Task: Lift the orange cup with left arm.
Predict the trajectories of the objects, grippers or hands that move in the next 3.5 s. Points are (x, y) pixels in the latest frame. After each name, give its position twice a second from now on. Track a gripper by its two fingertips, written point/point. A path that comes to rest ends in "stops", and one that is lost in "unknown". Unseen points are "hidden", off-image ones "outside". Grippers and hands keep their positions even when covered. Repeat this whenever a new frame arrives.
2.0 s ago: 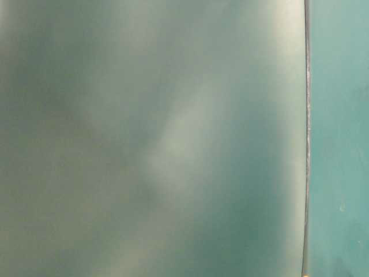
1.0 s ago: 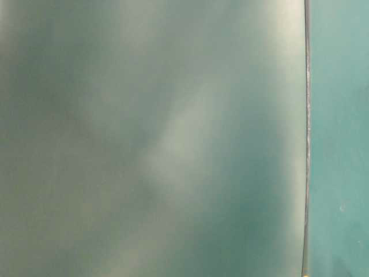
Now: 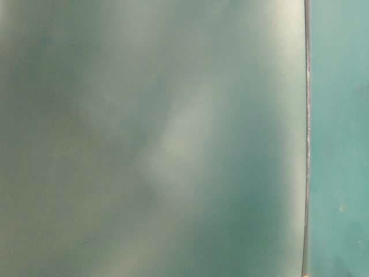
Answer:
orange cup: (306, 276) (306, 276) (317, 276) (327, 274) (326, 273) (319, 271) (293, 273) (250, 273)
black gripper: outside outside outside outside (325, 276)/(340, 276) (313, 276)/(331, 276) outside outside

